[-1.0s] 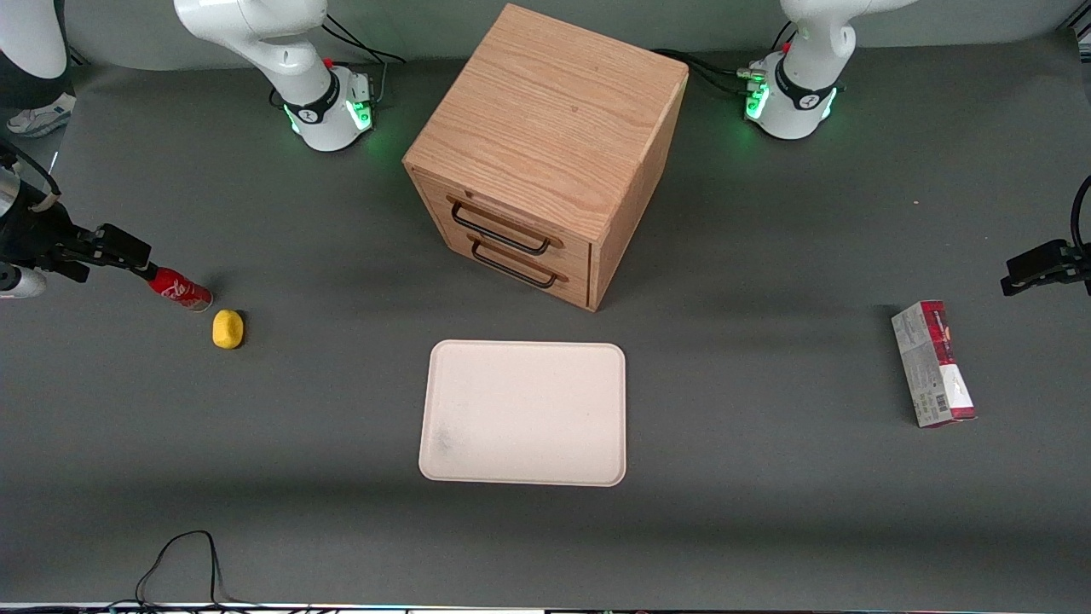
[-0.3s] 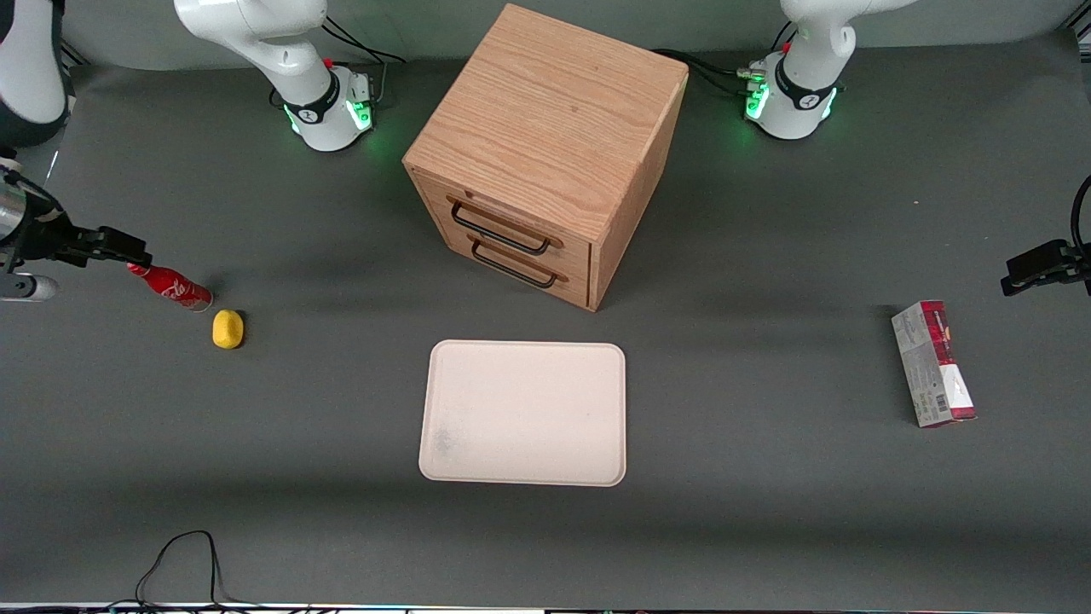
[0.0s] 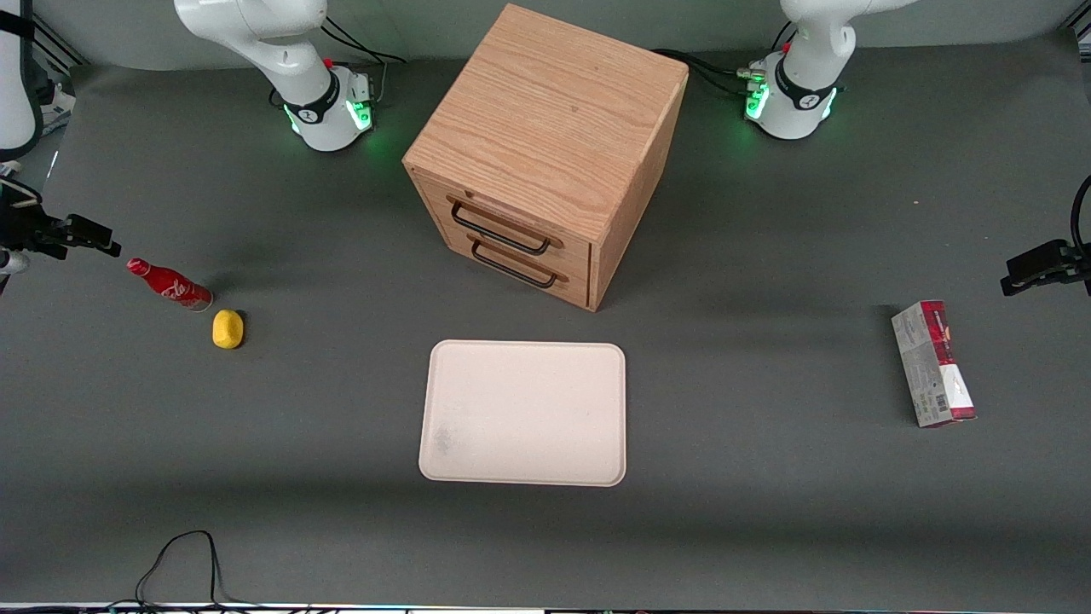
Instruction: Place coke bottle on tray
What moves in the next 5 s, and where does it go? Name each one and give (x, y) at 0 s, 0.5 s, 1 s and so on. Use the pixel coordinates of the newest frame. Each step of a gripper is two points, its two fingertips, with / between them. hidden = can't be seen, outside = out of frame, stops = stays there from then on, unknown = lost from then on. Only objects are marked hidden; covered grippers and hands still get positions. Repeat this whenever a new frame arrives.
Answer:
red coke bottle: (174, 287) (174, 287) (174, 287) (174, 287) (152, 305) (153, 318) (309, 378) (423, 432) (443, 449) stops
gripper: (69, 255)/(118, 253) (115, 263)/(160, 260) (127, 271)/(166, 268) (145, 275)/(160, 274) (123, 292)/(139, 290) (106, 304)/(127, 304) (286, 373)/(307, 373) (406, 423)/(425, 423) (415, 442)/(445, 442) (348, 428)/(405, 427) (186, 349)/(250, 343)

